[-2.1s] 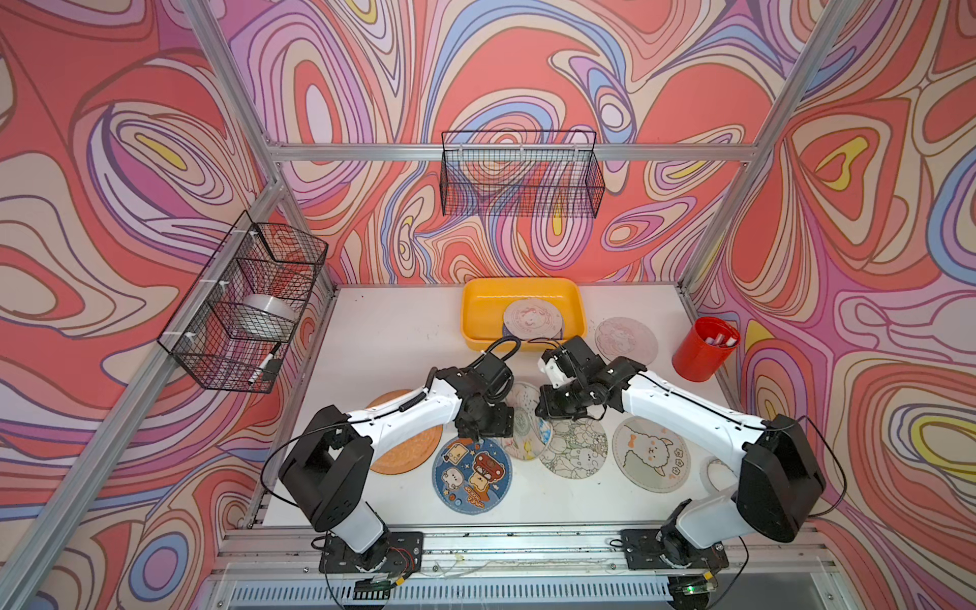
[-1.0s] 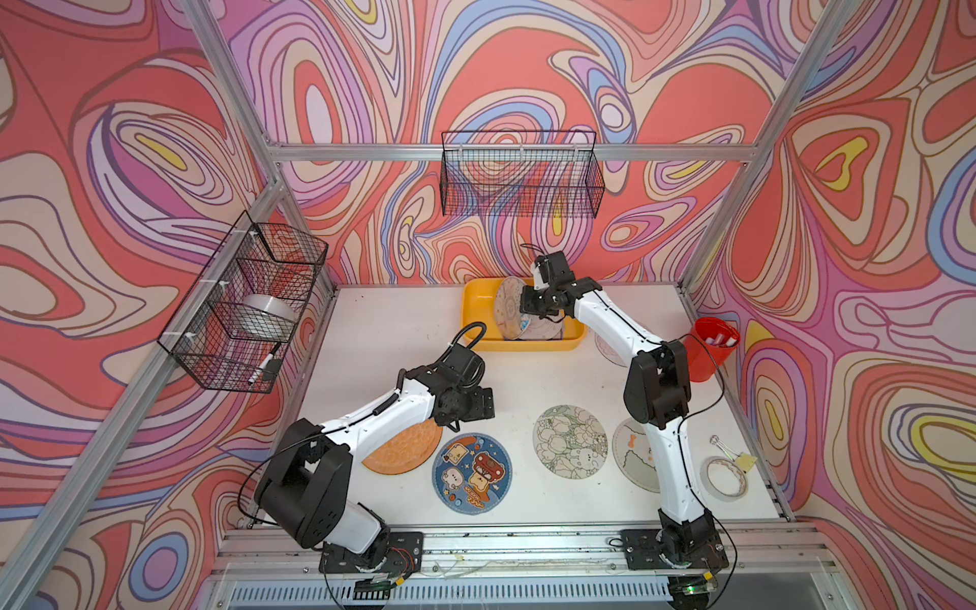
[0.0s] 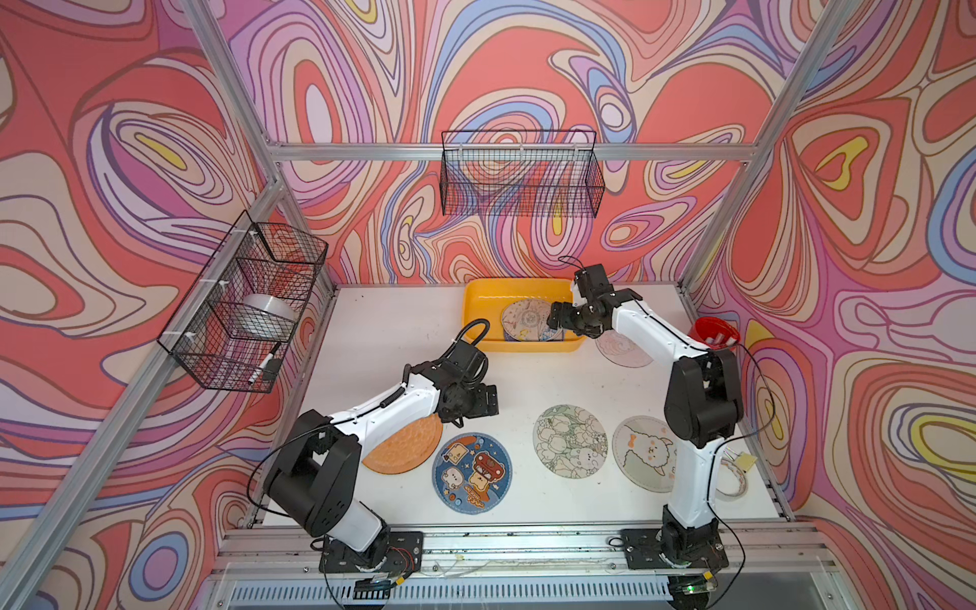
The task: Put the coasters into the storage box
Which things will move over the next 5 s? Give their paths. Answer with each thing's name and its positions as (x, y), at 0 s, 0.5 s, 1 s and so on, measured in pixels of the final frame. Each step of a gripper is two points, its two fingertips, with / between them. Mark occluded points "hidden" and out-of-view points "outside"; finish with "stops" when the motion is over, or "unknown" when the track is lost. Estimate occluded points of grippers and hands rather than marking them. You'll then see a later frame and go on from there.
green floral coaster: (570, 441) (570, 441) (570, 441) (570, 441) (567, 441) (550, 437) (545, 436) (544, 436) (543, 436) (543, 433) (525, 385)
robot's left gripper: (463, 414)/(497, 408) (482, 417)/(516, 414) (486, 418)/(521, 416) (487, 419)/(521, 417) (487, 421)/(522, 419) (490, 421)/(524, 421) (495, 428)/(523, 429) (505, 430)/(525, 431) (506, 431)/(524, 432) (501, 428)/(525, 429) (486, 420)/(515, 417)
robot's right gripper: (548, 322)/(577, 327) (570, 376)/(604, 385) (580, 421)/(616, 433) (577, 428)/(611, 441) (566, 432)/(600, 445) (542, 426)/(576, 434) (553, 433)/(584, 439) (554, 431)/(578, 436) (561, 433)/(568, 434) (563, 427)/(565, 428) (545, 360)/(546, 361)

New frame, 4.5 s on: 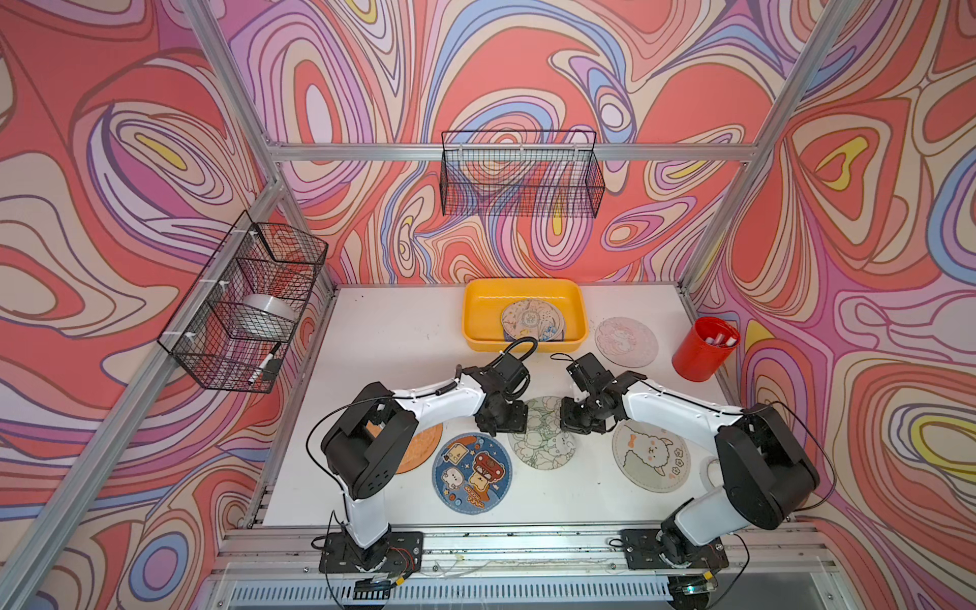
green floral coaster: (543, 433) (525, 385) (507, 337) (513, 318) (535, 320) stops
blue cartoon coaster: (471, 473) (471, 473) (471, 473) (471, 473) (471, 473) (471, 473) (471, 473) (475, 472) (493, 465) (506, 464) (508, 464)
robot's left gripper: (501, 428)/(525, 429) (486, 420)/(515, 417) (479, 422)/(510, 418) (476, 421)/(508, 416) (468, 423)/(502, 418) (443, 443)/(480, 435) (423, 491)/(463, 479) (434, 485)/(474, 474) (454, 465)/(493, 457) (469, 451)/(507, 447) (467, 456)/(498, 455)
robot's right gripper: (563, 427)/(565, 428) (545, 360)/(546, 361) (513, 315)/(514, 315) (529, 303)/(530, 303) (546, 313)/(570, 319) (548, 304)/(578, 311) (544, 312)/(575, 318) (547, 311)/(579, 316) (553, 323)/(586, 329) (550, 362)/(583, 369) (541, 437)/(574, 443)

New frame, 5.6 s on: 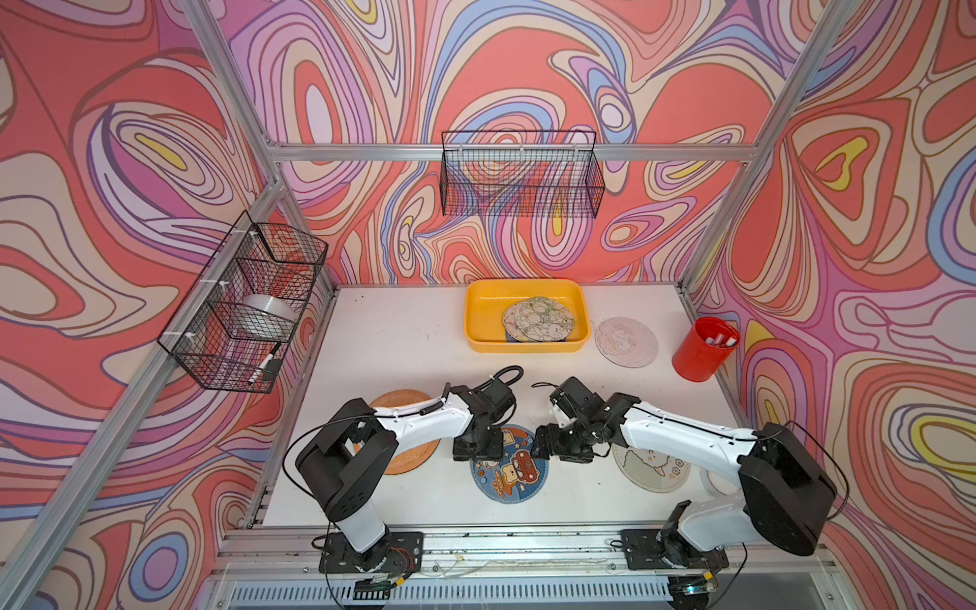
blue cartoon coaster: (509, 464) (511, 464) (512, 464) (512, 462) (513, 445) (515, 388) (510, 328) (515, 314) (525, 320) stops
robot's left gripper: (470, 458)/(496, 458) (474, 457)/(498, 457) (475, 457)/(499, 457) (476, 456)/(500, 457) (468, 446)/(502, 444) (454, 436)/(491, 430) (445, 440)/(483, 432) (440, 440)/(478, 431) (435, 439)/(473, 429) (408, 435)/(446, 422) (363, 437)/(400, 417)
robot's right gripper: (532, 455)/(560, 458) (534, 461)/(557, 463) (533, 461)/(551, 462) (539, 462)/(540, 462) (535, 443)/(536, 443) (522, 379)/(523, 379) (513, 321)/(514, 321) (517, 304)/(518, 305) (542, 314)/(558, 316) (541, 324)/(567, 327) (533, 323)/(562, 327)

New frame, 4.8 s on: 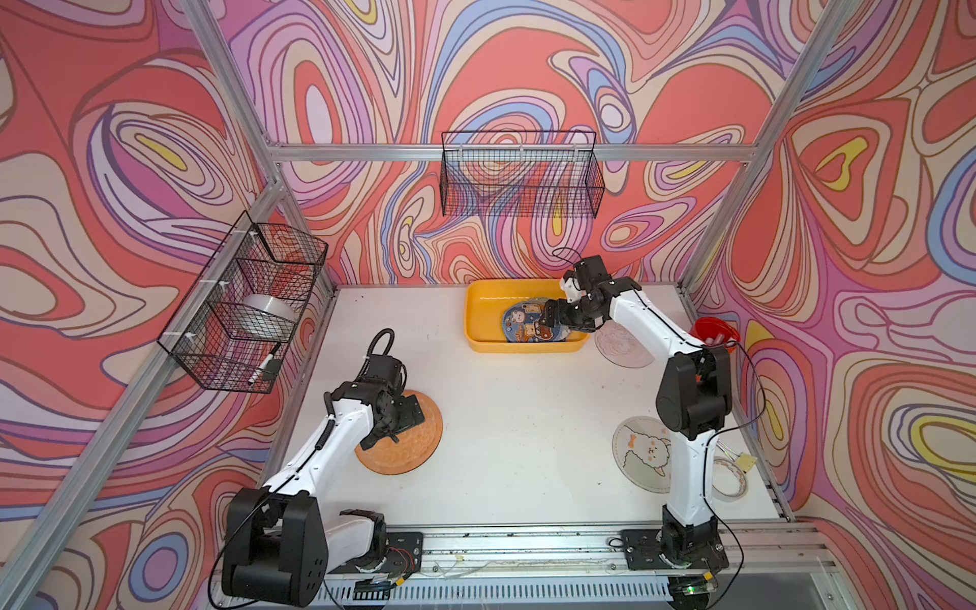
orange coaster: (398, 432) (398, 432) (398, 432) (402, 431) (422, 425) (459, 419) (493, 416) stops
robot's left gripper: (378, 437)/(416, 419) (350, 437)/(388, 418) (350, 440)/(386, 420) (361, 437)/(396, 418) (382, 435)/(416, 420) (419, 429)/(455, 420) (451, 421)/(487, 415) (444, 422)/(477, 415) (450, 421)/(479, 414) stops
robot's right gripper: (540, 322)/(568, 326) (525, 334)/(555, 337) (524, 332)/(554, 335) (523, 333)/(553, 336) (523, 337)/(552, 340) (518, 343)/(548, 345) (518, 360)/(548, 363) (523, 401)/(554, 405) (523, 410)/(550, 413) (518, 414)/(543, 416) (514, 412)/(538, 415)

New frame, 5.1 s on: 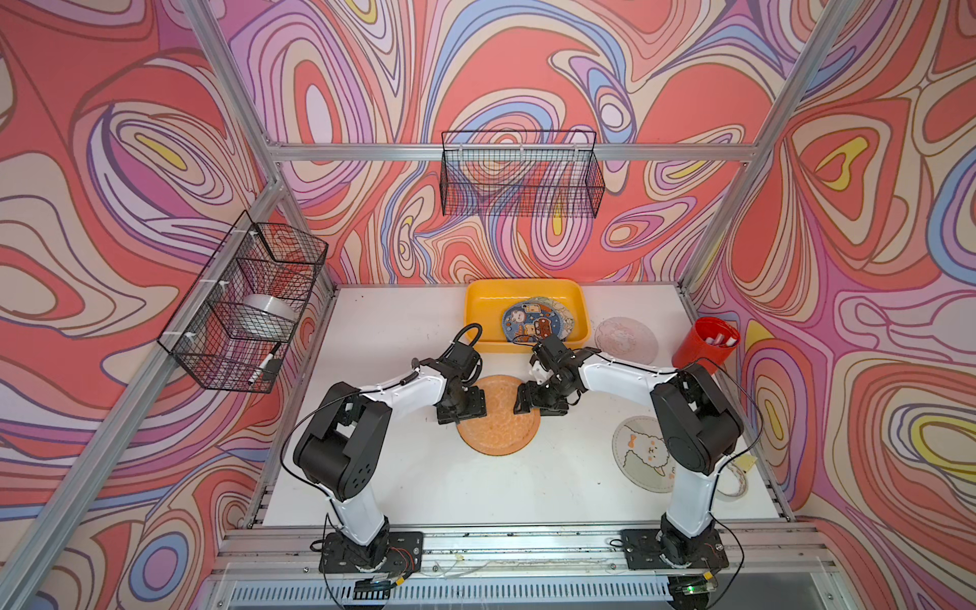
orange coaster: (497, 415) (497, 412) (498, 411) (504, 390) (498, 333) (517, 307) (524, 308) (511, 319) stops
robot's right gripper: (514, 412)/(538, 415) (514, 412)/(530, 413) (518, 413)/(521, 413) (523, 391)/(526, 391) (509, 329)/(512, 329) (527, 300)/(530, 300) (541, 313)/(543, 313) (540, 319)/(556, 324) (548, 323)/(568, 329) (566, 354)/(597, 363) (596, 389)/(633, 404)

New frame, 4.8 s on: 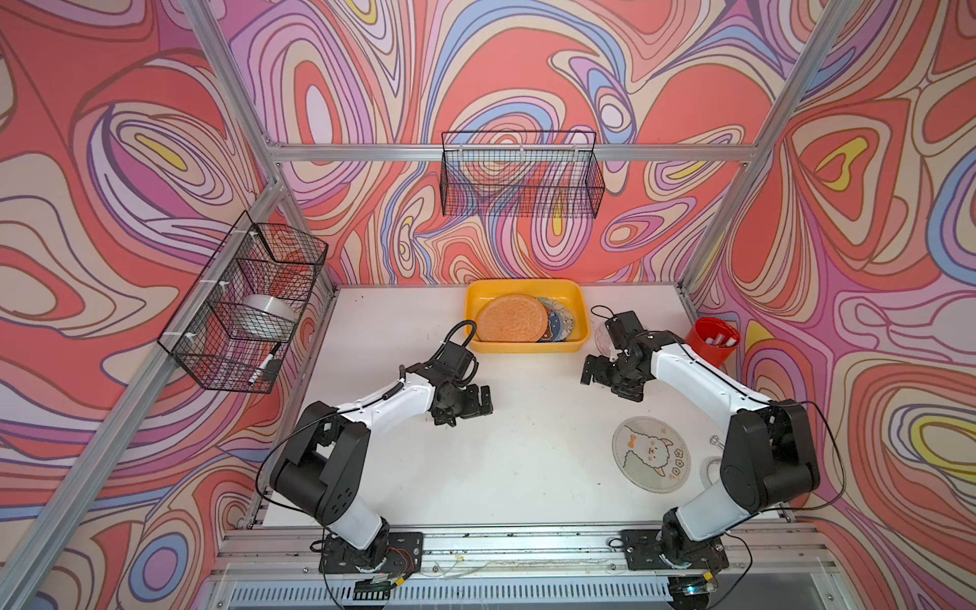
robot's right gripper: (583, 381)/(619, 394) (624, 394)/(660, 415) (659, 408)/(690, 439) (661, 417)/(689, 450) (657, 419)/(684, 453) (646, 421)/(671, 456) (656, 427)/(685, 460) (656, 429)/(686, 462) (656, 428)/(685, 461) (650, 422)/(675, 456) (637, 415)/(665, 446)

